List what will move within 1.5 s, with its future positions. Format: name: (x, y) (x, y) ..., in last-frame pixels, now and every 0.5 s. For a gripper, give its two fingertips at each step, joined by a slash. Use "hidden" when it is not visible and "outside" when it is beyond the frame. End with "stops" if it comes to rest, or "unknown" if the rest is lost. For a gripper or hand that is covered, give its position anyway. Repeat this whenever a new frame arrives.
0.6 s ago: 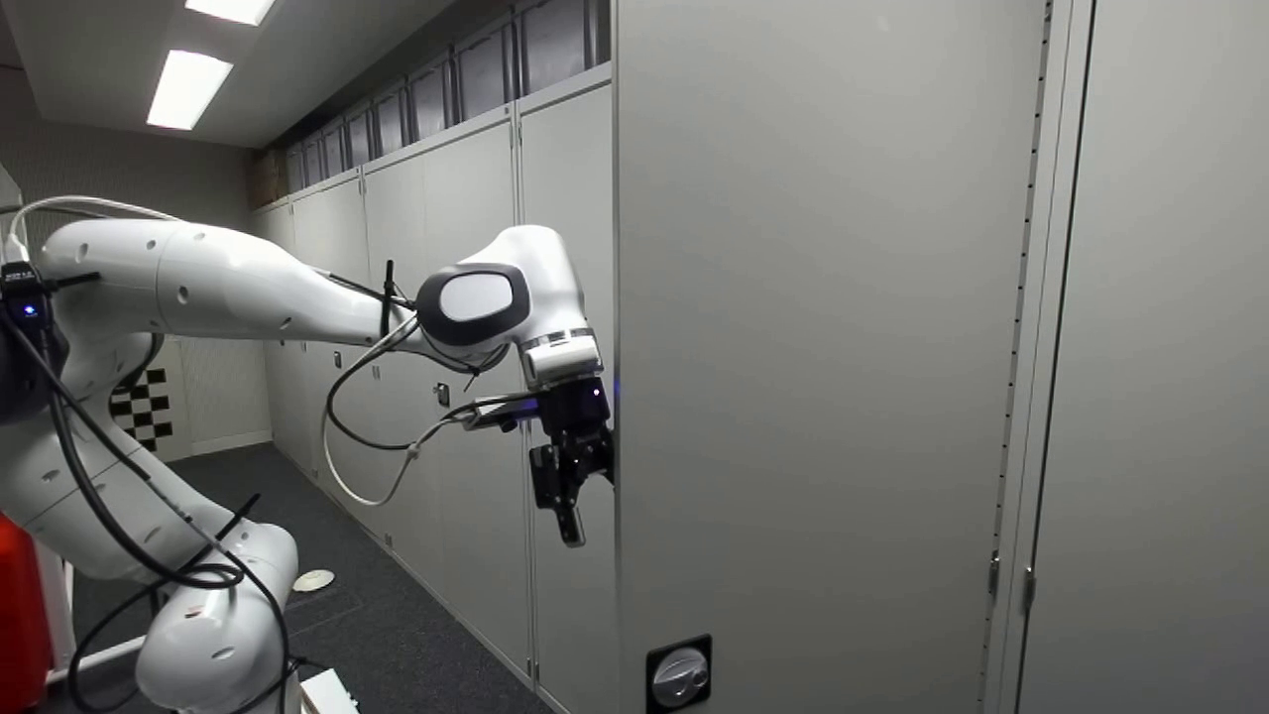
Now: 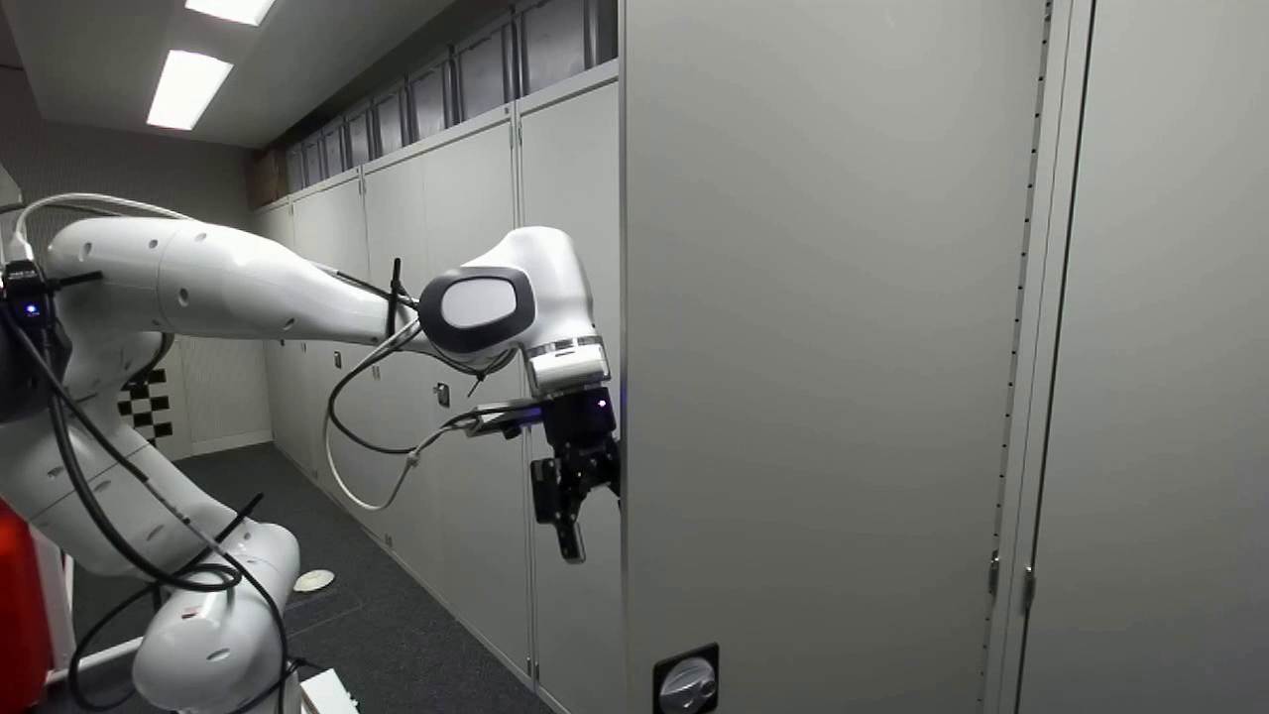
gripper: (581, 564)/(633, 535) (581, 578)/(638, 547) (585, 589)/(645, 556) (588, 600)/(656, 566)

